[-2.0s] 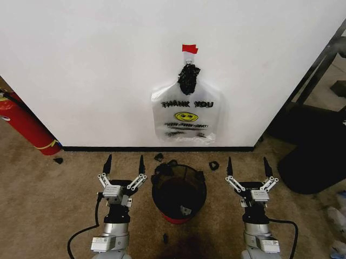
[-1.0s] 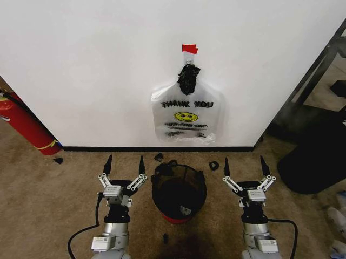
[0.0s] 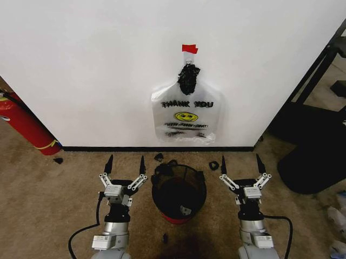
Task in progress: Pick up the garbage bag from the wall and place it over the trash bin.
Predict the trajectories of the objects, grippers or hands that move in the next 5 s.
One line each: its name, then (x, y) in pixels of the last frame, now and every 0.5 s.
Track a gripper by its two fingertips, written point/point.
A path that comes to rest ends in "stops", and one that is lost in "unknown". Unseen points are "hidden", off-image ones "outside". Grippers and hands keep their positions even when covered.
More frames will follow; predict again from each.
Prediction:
robot's right gripper: (255, 157)/(225, 159) (237, 149)/(213, 150) (222, 141)/(200, 143) (204, 114)/(185, 114) (196, 93)/(176, 95) (191, 90)/(178, 91) (191, 88)/(181, 89) (188, 88)/(188, 88) (189, 97)/(189, 97) (193, 126)/(193, 126) (197, 141)/(196, 141)

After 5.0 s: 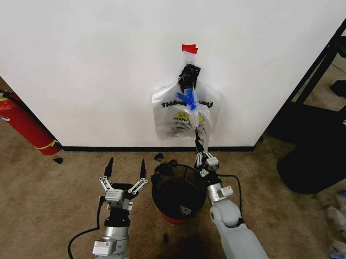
clear plastic bag with smiley print and blue handles: (190, 115) (193, 119) (196, 129) (201, 132) (201, 130) (191, 122) stops
robot's left gripper: (113, 159)/(142, 160) (113, 158)/(142, 159) (113, 158)/(142, 160) (111, 157)/(140, 159) (111, 157)/(140, 159) (111, 157)/(140, 158) (138, 151)/(163, 158) (189, 142)/(208, 157) (192, 139)/(204, 153) (189, 137)/(198, 148) (187, 139)/(189, 142)
robot's right gripper: (197, 141)/(196, 141) (201, 155)/(201, 155) (207, 176)/(207, 176) (214, 189)/(214, 189) (219, 180)/(219, 180) (231, 162)/(223, 172) (262, 134)/(236, 141) (322, 134)/(286, 131) (328, 139)/(290, 134) (323, 138)/(286, 133) (321, 137)/(285, 133)

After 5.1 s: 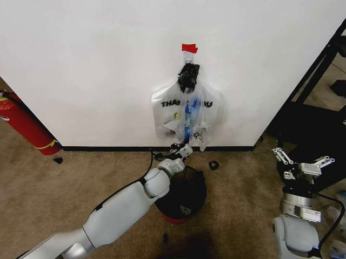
clear plastic bag with smiley print and blue handles: (190, 122) (190, 122) (190, 122) (190, 122) (193, 122) (197, 121) (198, 121) (197, 121) (197, 121) (196, 121) (194, 122)
robot's left gripper: (187, 139)/(189, 140) (189, 138)/(195, 145) (165, 136)/(180, 149) (148, 143)/(168, 155) (145, 146)/(167, 157) (146, 149)/(168, 160) (141, 149)/(163, 160) (137, 148)/(159, 159) (142, 149)/(163, 160) stops
robot's right gripper: (321, 137)/(284, 133) (314, 136)/(278, 133) (250, 129)/(225, 139) (214, 128)/(202, 143) (200, 127)/(196, 142) (217, 123)/(211, 137) (207, 123)/(201, 138) (197, 120)/(192, 135) (214, 121)/(209, 128) (216, 121)/(216, 121) (202, 130)/(198, 137)

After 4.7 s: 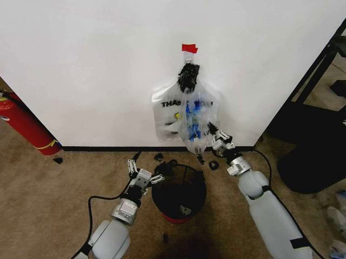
robot's left gripper: (142, 151)/(163, 162) (140, 151)/(161, 162) (139, 150)/(161, 160) (141, 151)/(163, 161) (149, 149)/(170, 161) (180, 127)/(197, 143) (183, 130)/(198, 147) (188, 135)/(201, 149) (190, 131)/(202, 144) (187, 127)/(200, 143) (194, 127)/(206, 142)
robot's right gripper: (210, 125)/(209, 126) (200, 126)/(194, 137) (202, 122)/(197, 133) (212, 122)/(209, 128) (212, 126)/(212, 126) (210, 130)/(210, 130) (223, 131)/(223, 131) (222, 130)/(222, 130) (222, 131)/(222, 131) (226, 130)/(226, 130) (222, 131)/(222, 131)

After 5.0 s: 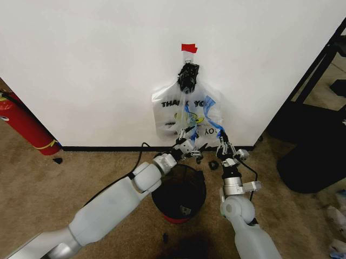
clear plastic bag with smiley print and blue handles: (197, 121) (197, 120) (197, 120) (195, 126) (192, 131) (190, 137) (185, 140) (180, 142) (177, 146) (172, 175) (175, 181)
robot's left gripper: (194, 127)/(206, 142) (189, 128)/(197, 138) (189, 131)/(192, 134) (193, 124)/(193, 124) (176, 129)/(176, 129) (165, 147)/(165, 147) (148, 149)/(148, 149) (139, 141)/(139, 142) (129, 143)/(129, 143) (138, 158)/(138, 158) (149, 176)/(149, 176)
robot's right gripper: (222, 131)/(222, 131) (221, 131)/(221, 131) (222, 131)/(222, 131) (225, 132)/(225, 132) (227, 141)/(227, 141) (230, 158)/(229, 158) (230, 158)/(230, 158) (236, 145)/(236, 145) (240, 140)/(239, 140) (212, 160)/(212, 160) (205, 170)/(205, 170)

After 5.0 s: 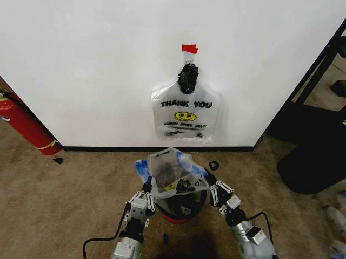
clear plastic bag with smiley print and blue handles: (175, 181) (175, 188) (175, 194) (176, 202) (175, 200) (175, 203) (178, 205) stops
robot's left gripper: (149, 176)/(149, 176) (151, 186)/(151, 187) (144, 206)/(144, 206) (145, 211)/(145, 211) (144, 212)/(144, 212) (145, 213)/(145, 213) (148, 221)/(157, 231) (131, 226)/(145, 249) (126, 188)/(145, 207) (139, 163)/(156, 181) (141, 147)/(155, 162)
robot's right gripper: (205, 170)/(205, 170) (212, 183)/(212, 183) (214, 207)/(213, 207) (220, 209)/(220, 209) (217, 193)/(217, 193) (212, 191)/(212, 191) (223, 194)/(215, 203) (233, 195)/(225, 220) (248, 170)/(237, 195) (288, 131)/(258, 138) (294, 126)/(262, 132)

